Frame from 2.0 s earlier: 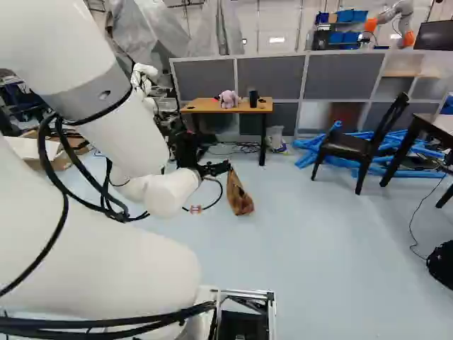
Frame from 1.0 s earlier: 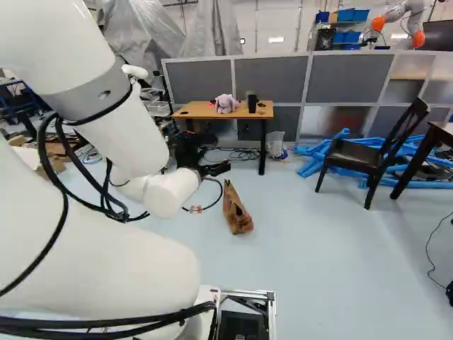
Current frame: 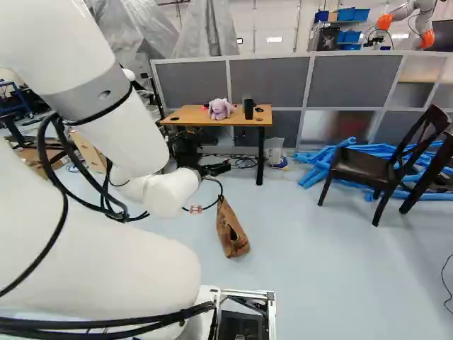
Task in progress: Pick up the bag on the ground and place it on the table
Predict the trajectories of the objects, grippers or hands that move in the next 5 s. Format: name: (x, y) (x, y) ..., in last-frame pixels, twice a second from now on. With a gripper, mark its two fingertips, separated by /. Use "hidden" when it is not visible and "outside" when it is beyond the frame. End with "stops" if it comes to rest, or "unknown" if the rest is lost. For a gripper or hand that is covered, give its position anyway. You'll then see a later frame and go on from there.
black robot gripper: (174, 142)/(210, 140) (175, 141)/(210, 139) (178, 135)/(211, 132) (183, 131)/(215, 130) (186, 136)/(217, 134) (189, 143)/(219, 140) (192, 152)/(222, 149) (198, 172)/(228, 169) (205, 192)/(234, 189) (207, 203)/(234, 198) (207, 214)/(234, 205)

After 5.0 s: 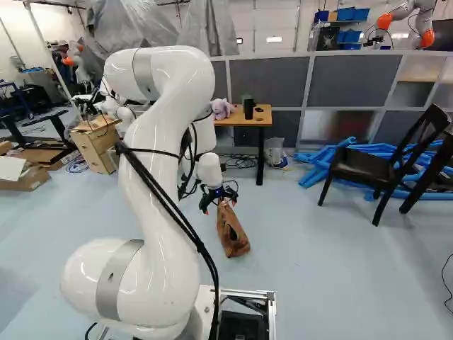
black robot gripper: (207, 214)/(234, 205) (208, 219)/(235, 210) (209, 221)/(236, 212) (210, 222)/(237, 213) (212, 223)/(237, 215) (213, 225)/(238, 217) (214, 226)/(238, 219) (216, 229)/(239, 222) (219, 231)/(237, 226) (226, 231)/(231, 229) (226, 232)/(231, 231)

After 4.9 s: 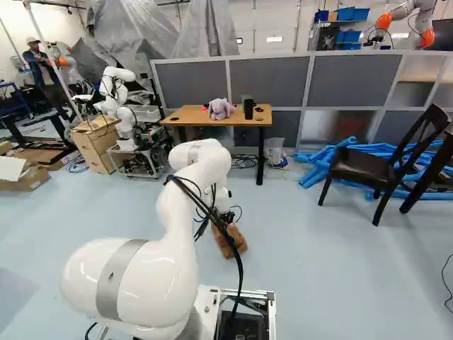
brown paper bag: (227, 234) (225, 232) (224, 228) (224, 223) (223, 220) (223, 217) (222, 213) (221, 209) (221, 206) (220, 202) (220, 199)
black robot gripper: (226, 233)/(231, 232) (226, 228)/(230, 227) (225, 225)/(229, 223) (225, 220)/(229, 219) (224, 216)/(228, 215) (223, 212)/(227, 211) (223, 208)/(227, 206) (222, 204)/(226, 202) (220, 200)/(225, 198) (219, 196)/(224, 194) (218, 191)/(222, 190)

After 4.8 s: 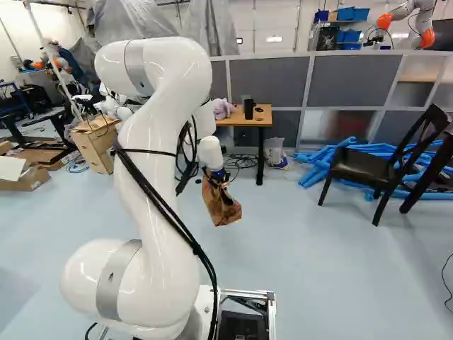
brown paper bag: (220, 200) (219, 196) (219, 191) (217, 186) (215, 178) (216, 169) (217, 164) (217, 161) (216, 158) (215, 155) (214, 151)
black robot gripper: (219, 193)/(223, 192) (218, 188)/(222, 186) (216, 182)/(221, 181) (215, 175)/(219, 173) (214, 167)/(218, 166) (215, 157)/(219, 156) (216, 151)/(220, 150) (217, 144)/(222, 142) (216, 139)/(220, 138) (214, 134)/(219, 133) (212, 129)/(217, 127)

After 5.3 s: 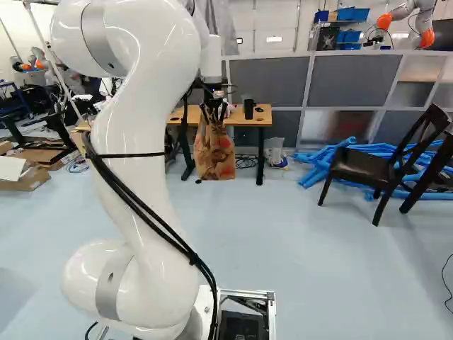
brown paper bag: (214, 147) (212, 142) (210, 137) stops
black robot gripper: (212, 125)/(216, 124) (210, 118)/(214, 117) (207, 110)/(212, 108) stops

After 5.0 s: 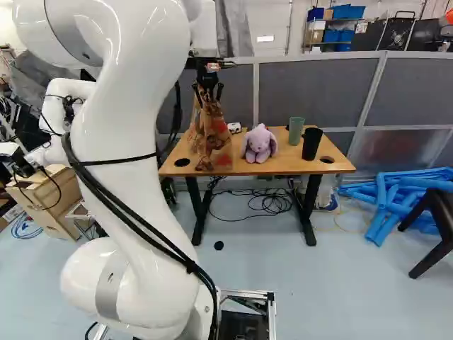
black robot gripper: (206, 108)/(211, 106) (205, 106)/(210, 104) (202, 110)/(207, 109) (200, 115)/(205, 114) (197, 118)/(206, 117) (185, 118)/(217, 118) (183, 112)/(216, 111) (181, 105)/(215, 104) (180, 101)/(214, 100) stops

